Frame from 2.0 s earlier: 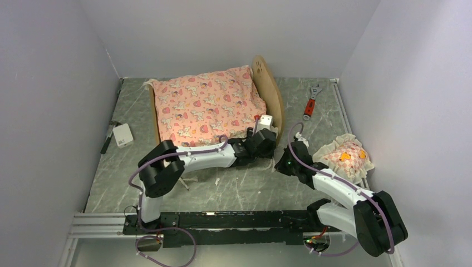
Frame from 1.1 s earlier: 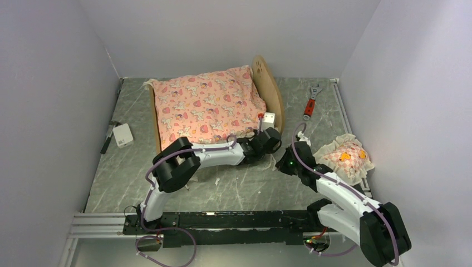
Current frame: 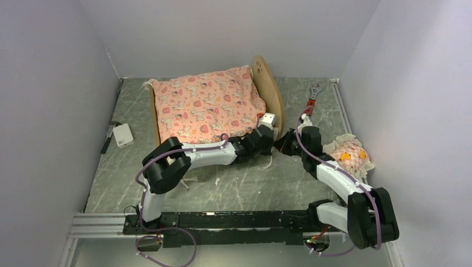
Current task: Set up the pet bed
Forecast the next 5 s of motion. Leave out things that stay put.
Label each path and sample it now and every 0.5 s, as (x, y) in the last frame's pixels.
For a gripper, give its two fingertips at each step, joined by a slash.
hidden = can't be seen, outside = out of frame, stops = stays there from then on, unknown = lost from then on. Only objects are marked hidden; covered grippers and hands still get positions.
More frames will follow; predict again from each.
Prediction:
robot's left gripper: (271, 146)/(271, 146) (273, 148)/(273, 148) (269, 150)/(274, 152) (263, 148)/(276, 154) (260, 139)/(266, 141) (258, 147)/(261, 148) (259, 147)/(264, 147) (259, 149)/(263, 149) (256, 146)/(259, 146) (259, 142)/(264, 143) (260, 142)/(267, 142)
robot's right gripper: (274, 143)/(274, 143) (271, 142)/(271, 142) (269, 143)/(269, 143) stops

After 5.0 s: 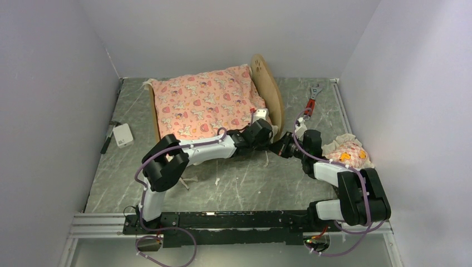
robot's left gripper: (260, 142)/(267, 143) (261, 141)/(267, 142) (266, 141)/(266, 141) (267, 141)/(267, 141) (268, 145)/(268, 145) (271, 144)/(272, 144) (258, 145)/(272, 148) (251, 148)/(259, 148) (251, 144)/(261, 142) (253, 147)/(258, 145) (249, 150)/(260, 146)

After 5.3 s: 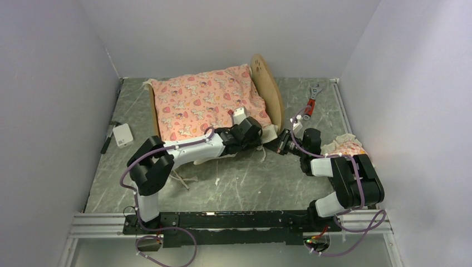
robot's left gripper: (249, 144)/(259, 141) (248, 139)/(261, 137) (250, 138)/(258, 138) (248, 152)/(257, 157) (253, 149)/(261, 155) (256, 147)/(259, 149) (259, 150)/(259, 150) (256, 151)/(256, 151) (254, 151)/(254, 151) (256, 151)/(256, 151) (260, 140)/(260, 140)
robot's right gripper: (262, 144)/(262, 144) (261, 145)/(261, 145) (261, 145)/(261, 145) (261, 145)/(261, 145) (261, 145)/(261, 145) (261, 145)/(261, 145) (262, 145)/(263, 145) (265, 153)/(270, 154) (260, 157)/(265, 158) (256, 155)/(258, 155) (269, 154)/(269, 154)

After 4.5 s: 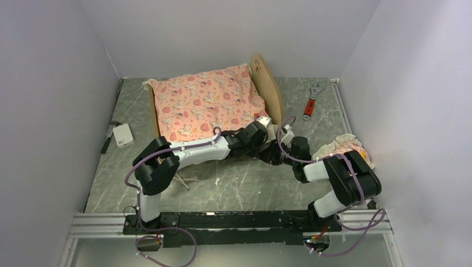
robot's left gripper: (256, 151)/(256, 151) (260, 140)/(260, 140) (260, 149)/(260, 149) (261, 151)/(261, 151) (259, 154)/(259, 154) (258, 151)/(258, 151) (261, 149)/(261, 149) (261, 152)/(264, 154) (258, 148)/(265, 151) (253, 146)/(262, 148) (241, 143)/(254, 145)
robot's right gripper: (256, 155)/(258, 155) (269, 154)/(269, 154) (264, 152)/(270, 152) (262, 153)/(264, 153) (267, 151)/(267, 151) (273, 153)/(273, 153) (278, 150)/(278, 150) (275, 154)/(275, 154) (275, 154)/(276, 154) (271, 147)/(280, 148) (267, 148)/(278, 148)

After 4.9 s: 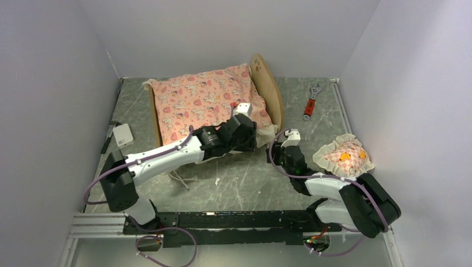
robot's left gripper: (243, 142)/(256, 144) (236, 145)/(250, 146) (235, 146)/(248, 148) (237, 143)/(251, 147) (253, 143)/(261, 147) (247, 140)/(253, 142) (247, 137)/(254, 141) (252, 135)/(258, 139) (248, 150)/(256, 149) (254, 148)/(261, 146) (256, 145)/(264, 143)
robot's right gripper: (267, 149)/(278, 149) (261, 144)/(273, 143) (264, 143)/(266, 142) (266, 140)/(266, 140) (264, 144)/(264, 144) (265, 144)/(265, 144) (263, 148)/(263, 148) stops

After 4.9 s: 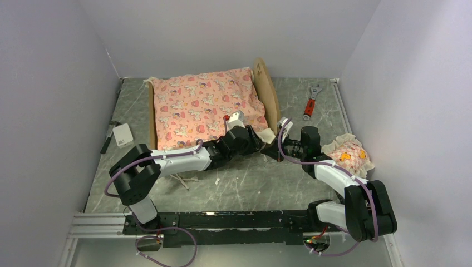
robot's left gripper: (256, 145)/(263, 143) (257, 147)/(264, 145) (263, 147)/(263, 147) (260, 147)/(260, 147) (260, 148)/(260, 148) (258, 143)/(258, 143) (253, 136)/(253, 136) (252, 147)/(252, 147) (262, 133)/(262, 133) (267, 111)/(267, 111) (264, 105)/(264, 105)
robot's right gripper: (261, 151)/(261, 151) (261, 151)/(261, 151) (261, 151)/(262, 151) (264, 157)/(267, 154) (255, 164)/(260, 161) (259, 159)/(259, 159) (268, 152)/(268, 152) (284, 150)/(284, 150) (288, 154)/(288, 154) (281, 155)/(281, 155) (273, 156)/(273, 156)

